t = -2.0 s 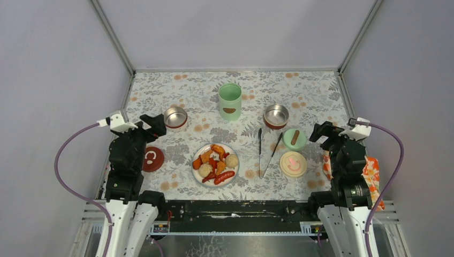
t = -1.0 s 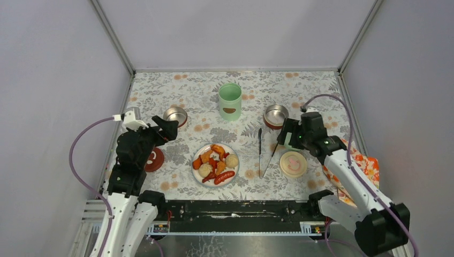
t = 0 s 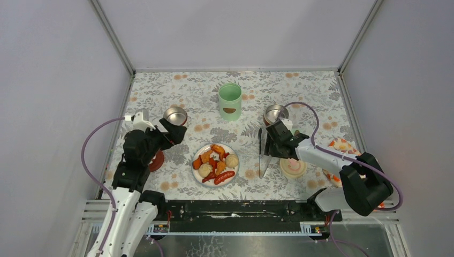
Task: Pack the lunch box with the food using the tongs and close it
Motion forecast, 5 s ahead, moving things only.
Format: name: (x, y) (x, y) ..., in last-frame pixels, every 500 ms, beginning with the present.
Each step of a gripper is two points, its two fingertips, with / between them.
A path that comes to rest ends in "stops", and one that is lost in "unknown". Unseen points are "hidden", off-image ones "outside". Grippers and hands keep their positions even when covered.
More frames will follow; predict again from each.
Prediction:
metal tongs with black tips: (267, 151) (262, 150) (257, 149) (250, 148) (241, 147) (236, 147) (234, 146) (232, 144) stops
robot's left gripper: (171, 132)/(186, 127) (192, 142)/(205, 138) (217, 149)/(228, 145) (229, 145)/(238, 139) (229, 141)/(234, 136) (228, 140)/(230, 138) (226, 140)/(227, 137) (224, 138)/(225, 135) stops
robot's right gripper: (267, 152)/(277, 154) (272, 155)/(273, 155) (268, 152)/(269, 152) (252, 148)/(253, 148) (244, 148)/(245, 148) (238, 148)/(242, 146) (228, 147)/(244, 140) (229, 153)/(243, 145) (227, 154)/(239, 146) (228, 154)/(238, 147) (228, 154)/(236, 148)

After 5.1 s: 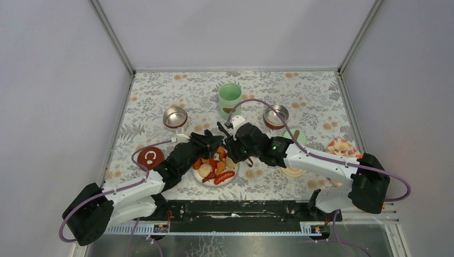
metal tongs with black tips: (230, 145) (232, 146) (235, 151) (235, 160) (226, 161) (224, 161) (224, 159) (226, 157) (230, 154) (255, 135) (280, 123)
orange fried chunk: (206, 156) (206, 156) (206, 156) (206, 156) (206, 156) (206, 156) (206, 156) (207, 153) (210, 146) (239, 123) (269, 112)
robot's left gripper: (222, 140)/(222, 136) (222, 144)/(223, 136) (199, 139)/(210, 128) (167, 122)/(189, 117) (138, 123)/(159, 114) (138, 122)/(158, 112) (138, 121)/(158, 112) (139, 122)/(159, 112) (141, 121)/(161, 113) stops
robot's right gripper: (228, 154)/(236, 149) (230, 155)/(237, 150) (236, 158)/(244, 152) (237, 167)/(243, 160) (230, 167)/(235, 160) (228, 168)/(233, 160) (229, 164)/(232, 161) (229, 165)/(231, 161) (228, 163)/(231, 160) (255, 143)/(258, 141) (279, 133)/(282, 132)

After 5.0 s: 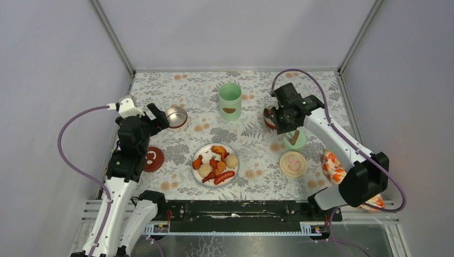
metal tongs with black tips: (279, 124) (284, 122) (283, 123) (282, 123) (281, 123) (276, 133) (277, 133) (277, 133) (277, 133) (268, 134) (249, 139)
robot's left gripper: (143, 120)/(162, 112) (143, 120)/(163, 112) (143, 120)/(163, 112) (144, 120)/(164, 112) (144, 120)/(164, 112) (144, 121)/(164, 113) (146, 121)/(166, 113) (148, 120)/(167, 113) (157, 119)/(175, 113) (183, 127)/(197, 122) (212, 136)/(225, 132)
robot's right gripper: (279, 132)/(283, 131) (282, 128)/(286, 127) (281, 129)/(284, 129) (279, 129)/(288, 128) (279, 127)/(290, 126) (269, 142)/(279, 139) (284, 135)/(293, 136) (283, 131)/(289, 132) (285, 130)/(285, 130) (276, 131)/(276, 131) (250, 135)/(250, 135)

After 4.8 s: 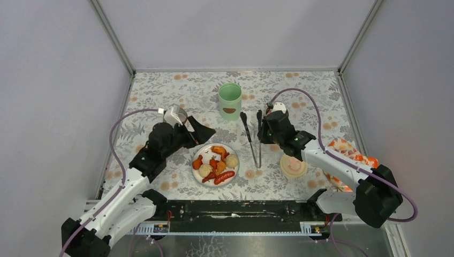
metal tongs with black tips: (253, 138) (244, 140) (236, 142) (233, 142) stops
robot's left gripper: (202, 134)/(215, 130) (220, 136)/(232, 132) (226, 135)/(232, 132) (226, 135)/(229, 133) (221, 136)/(223, 134) (220, 137)/(221, 134) (219, 138)/(221, 135) (221, 138)/(222, 134) stops
robot's right gripper: (259, 134)/(259, 134) (244, 138)/(244, 138) (240, 138)/(240, 138) (235, 138)/(238, 138) (226, 145)/(237, 140) (225, 150)/(237, 143) (227, 151)/(241, 143) (228, 151)/(238, 145) stops

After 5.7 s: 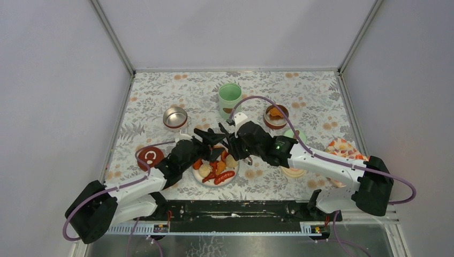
metal tongs with black tips: (233, 144) (235, 153) (238, 161) (237, 167) (236, 172) (236, 170) (236, 169) (237, 171) (234, 171) stops
robot's left gripper: (224, 147)/(225, 134) (206, 144)/(214, 131) (172, 128)/(191, 122) (154, 125)/(176, 120) (151, 125)/(173, 119) (150, 125)/(171, 120) stops
robot's right gripper: (229, 151)/(236, 146) (234, 154)/(241, 149) (239, 166)/(246, 161) (239, 177)/(245, 173) (236, 178)/(242, 175) (234, 177)/(239, 173) (236, 174)/(240, 172) (237, 179)/(243, 175) (232, 178)/(239, 174) stops

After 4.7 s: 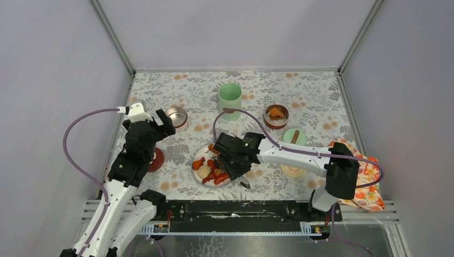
metal tongs with black tips: (232, 173) (233, 170) (235, 168) (239, 161) (242, 154) (246, 147) (276, 126) (285, 122) (283, 124) stops
orange fried nugget: (219, 168) (218, 167) (217, 167) (221, 159) (225, 150) (229, 142) (264, 119) (275, 115) stops
robot's right gripper: (232, 179)/(238, 175) (233, 175)/(238, 172) (233, 173)/(238, 170) (231, 170)/(235, 167) (235, 168)/(238, 165) (244, 153)/(249, 150) (279, 125)/(284, 124) (284, 125)/(289, 125) (280, 129)/(284, 130) (278, 128)/(287, 130) (275, 129)/(283, 130)

